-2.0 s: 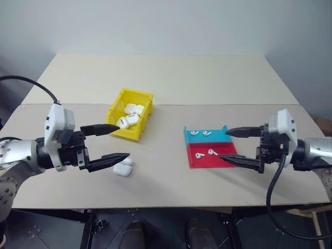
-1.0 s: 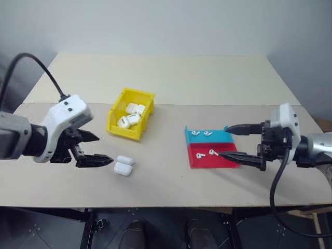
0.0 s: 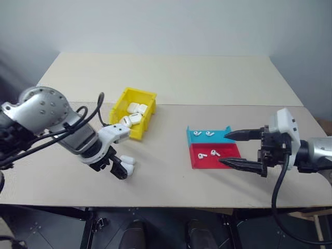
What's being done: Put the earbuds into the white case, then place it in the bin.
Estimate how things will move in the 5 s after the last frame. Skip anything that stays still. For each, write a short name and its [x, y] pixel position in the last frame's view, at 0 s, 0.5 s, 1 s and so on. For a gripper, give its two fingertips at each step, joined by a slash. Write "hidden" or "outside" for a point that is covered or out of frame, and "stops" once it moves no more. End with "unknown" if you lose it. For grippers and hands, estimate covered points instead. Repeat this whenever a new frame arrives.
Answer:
white earbud case: [126, 165] [126, 165] [126, 165] [126, 165] [126, 165] [125, 160] [124, 148] [137, 137] [151, 135] [165, 133] [170, 136]
left gripper: [113, 156]/[125, 178] [118, 157]/[133, 173] [119, 159]/[137, 172] [118, 161]/[134, 172] [117, 162]/[131, 172] [116, 159]/[131, 167] [116, 148]/[133, 157] [131, 134]/[146, 149] [149, 129]/[160, 150] [167, 123]/[174, 150] [171, 127]/[178, 154]
right gripper: [224, 136]/[218, 160] [226, 134]/[220, 158] [228, 131]/[223, 154] [228, 132]/[223, 156] [227, 134]/[223, 158] [228, 135]/[223, 159] [228, 134]/[222, 158] [225, 135]/[220, 156] [223, 138]/[218, 154] [220, 140]/[217, 151] [217, 148]/[215, 159]

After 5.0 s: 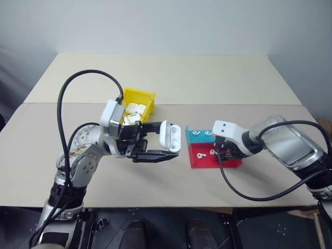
white earbud case: [170, 136] [172, 137] [172, 138] [171, 138] [171, 132] [183, 118] [192, 115] [191, 115] [188, 117] [180, 118] [172, 119]
white earbud: [214, 153] [213, 153] [212, 153] [212, 153] [215, 135] [215, 91] [202, 95] [193, 103] [192, 110] [183, 112] [175, 113]
left gripper: [171, 127]/[178, 154] [173, 128]/[181, 156] [172, 128]/[181, 156] [172, 128]/[180, 156] [171, 122]/[181, 149] [182, 111]/[191, 136] [191, 109]/[201, 133] [191, 109]/[200, 133] [188, 110]/[197, 134] [180, 111]/[189, 135] [171, 112]/[182, 136]
right gripper: [217, 148]/[215, 159] [214, 149]/[212, 158] [213, 150]/[211, 157] [212, 151]/[211, 156] [214, 133]/[212, 137] [213, 89]/[209, 94] [200, 91]/[196, 98] [194, 96]/[188, 107] [198, 96]/[188, 117] [203, 109]/[196, 125] [207, 121]/[204, 133]

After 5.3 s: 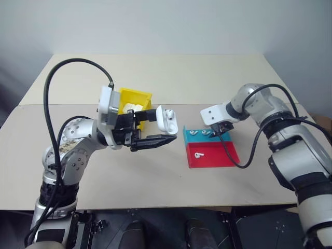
white earbud case: [167, 120] [165, 120] [162, 119] [161, 118] [169, 116] [180, 109] [184, 106] [182, 105] [185, 106] [193, 113] [194, 114]
white earbud: [170, 114] [168, 113] [164, 112] [164, 111] [172, 109] [183, 103] [187, 100] [185, 99] [188, 100] [196, 109] hidden
white earbud: [206, 133] [204, 132] [203, 132] [205, 120] [213, 92] [202, 90] [189, 102] [187, 107] [190, 110] [197, 118] hidden
left gripper: [167, 113]/[177, 137] [164, 113]/[175, 136] [161, 112]/[172, 135] [160, 111]/[172, 134] [168, 109]/[179, 133] [179, 103]/[190, 126] [183, 101]/[193, 123] [182, 100]/[192, 121] [185, 101]/[194, 121] [193, 108]/[201, 128] [192, 108]/[200, 127]
right gripper: [210, 128]/[209, 137] [206, 129]/[204, 137] [203, 130]/[203, 136] [204, 117]/[203, 122] [213, 87]/[210, 93] [201, 86]/[199, 92] [189, 99]/[185, 105] [187, 102]/[181, 118] [200, 92]/[195, 105] [190, 98]/[188, 103] [188, 101]/[186, 104]

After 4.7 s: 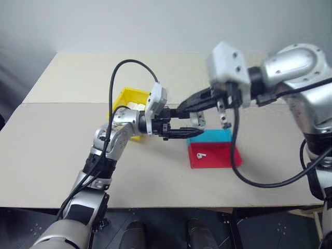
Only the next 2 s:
white earbud case: [197, 117] [192, 111] [170, 106] [145, 109] [130, 110]
left gripper: [196, 113]/[204, 131] [189, 105]/[198, 125] [164, 98]/[176, 115] [135, 97]/[153, 109] [116, 93]/[136, 103]
right gripper: [178, 107]/[176, 110] [194, 97]/[193, 100] [210, 97]/[209, 99] [209, 112]/[209, 115] [211, 123]/[211, 125]

